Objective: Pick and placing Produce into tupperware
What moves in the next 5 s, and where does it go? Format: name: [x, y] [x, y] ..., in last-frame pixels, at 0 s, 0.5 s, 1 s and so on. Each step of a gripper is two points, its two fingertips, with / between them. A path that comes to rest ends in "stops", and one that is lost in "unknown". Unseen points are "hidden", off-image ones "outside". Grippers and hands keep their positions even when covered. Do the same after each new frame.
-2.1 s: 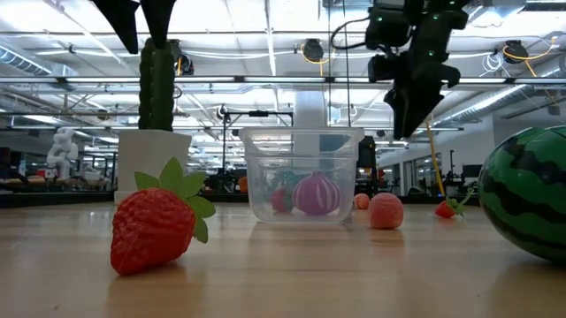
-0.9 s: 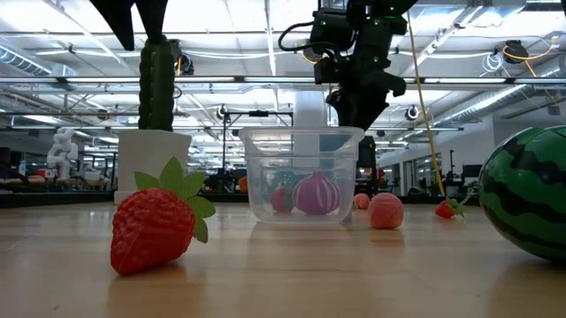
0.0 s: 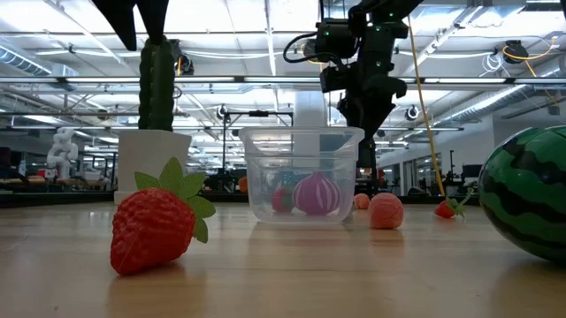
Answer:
small pink peach: [361, 201] [361, 201] [361, 201] [361, 201] [368, 201] [371, 201] stops
robot's right gripper: [362, 145]/[353, 147] [394, 173]/[380, 174] [368, 171]/[355, 169] [368, 179]/[356, 177] [373, 197]/[359, 193] [370, 186]/[358, 181] [369, 186]/[359, 183] [379, 200]/[369, 196] [377, 204]/[369, 200] stops

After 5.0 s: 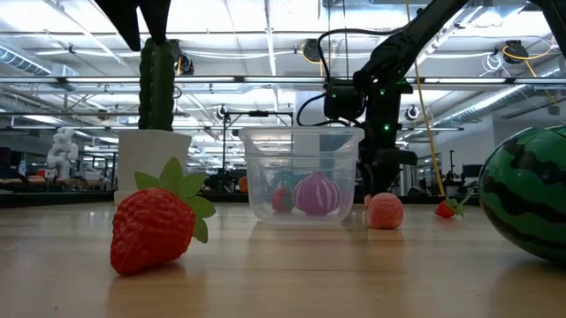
small pink peach: [372, 201] [375, 178] [354, 122] [327, 70] [320, 61] [302, 93] [290, 128] [292, 162] [293, 162] [276, 194] [276, 202]
robot's left gripper: [136, 52]/[158, 47] [138, 53]/[159, 48] [124, 59]/[144, 55] [69, 73]/[92, 70] [65, 73]/[88, 70] [64, 73]/[87, 70] [64, 73]/[86, 69] [65, 73]/[87, 70] [66, 73]/[88, 70] stops
robot's right gripper: [374, 202]/[371, 201] [377, 177]/[373, 176] [361, 123]/[354, 122] [329, 71]/[320, 71] [323, 61]/[315, 63] [306, 97]/[298, 99] [296, 132]/[289, 134] [298, 163]/[292, 164] [297, 164]/[291, 164] [300, 164]/[288, 164] [283, 89]/[272, 85]

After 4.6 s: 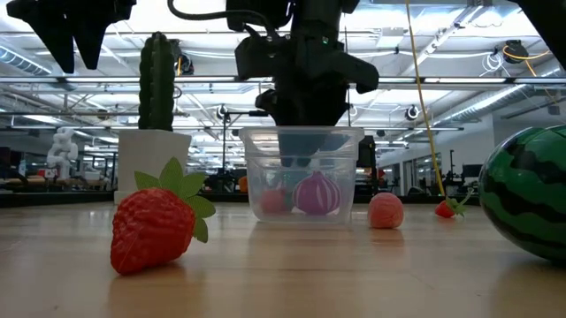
robot's left gripper: [67, 73]/[89, 70] [70, 74]/[92, 71] [68, 72]/[89, 68] [69, 72]/[90, 68] [77, 72]/[100, 66] [79, 72]/[98, 66] [81, 72]/[99, 66] stops
robot's right gripper: [303, 162]/[289, 163] [297, 67]/[287, 66] [440, 71]/[430, 79] [443, 74]/[446, 88] [420, 126]/[428, 135] [381, 109]/[385, 123] [412, 115]/[416, 121] [454, 138]/[461, 135] [445, 141]/[452, 141] [433, 140]/[442, 142] [444, 141]/[453, 144]

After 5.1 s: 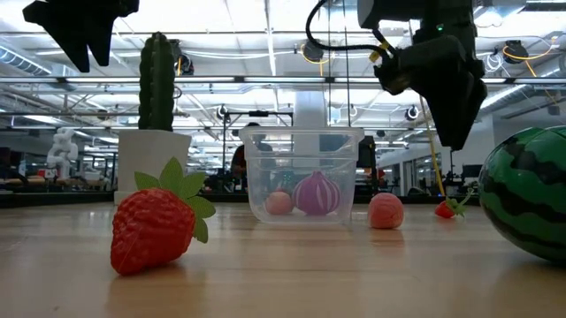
small red strawberry: [448, 208] [448, 208] [448, 208] [448, 208] [445, 208] [445, 208] [441, 208] [435, 205] [404, 152] [346, 91] [308, 78]
robot's right gripper: [449, 144]/[458, 147] [451, 163]/[462, 164] [450, 184]/[461, 186] [439, 192]/[451, 194] [445, 219]/[455, 218] [445, 219]/[455, 219] [437, 215]/[445, 215] [434, 208]/[439, 209] [419, 165]/[423, 169] [330, 64]/[334, 73] [304, 83]/[306, 89]

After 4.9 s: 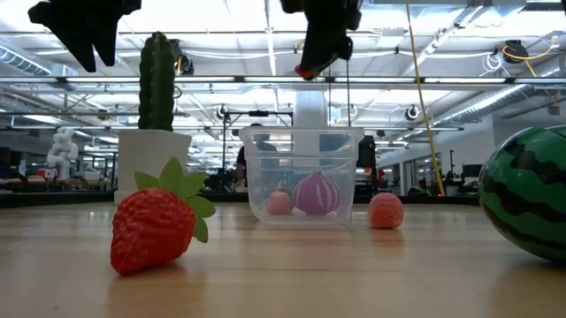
small red strawberry: [309, 70] [306, 112] [309, 143] [299, 145] [300, 146] [305, 148] [307, 167] [304, 190] [302, 203] stops
robot's right gripper: [304, 73]/[307, 80] [307, 120]/[308, 123] [316, 154]/[315, 156] [296, 151]/[295, 152] [306, 155]/[305, 156] [304, 155]/[303, 156] [306, 171]/[305, 171] [306, 178]/[305, 178] [305, 177]/[303, 176] [316, 102]/[312, 108] [392, 43]/[382, 55]

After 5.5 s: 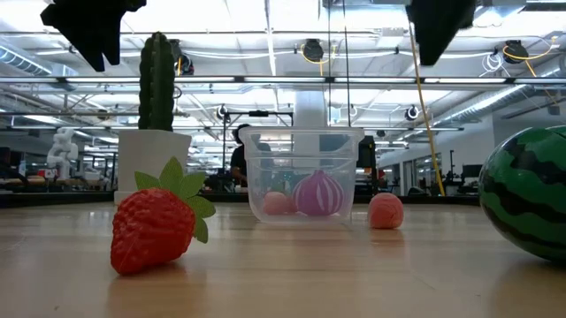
robot's right gripper: [418, 48]/[424, 67] [406, 80]/[421, 98] [422, 113]/[439, 128] [411, 109]/[429, 126] [375, 70]/[393, 106] [374, 92]/[397, 118] [386, 137]/[409, 152] [376, 150]/[400, 164] [375, 164]/[399, 176] [373, 187]/[398, 199] [369, 196]/[392, 209]

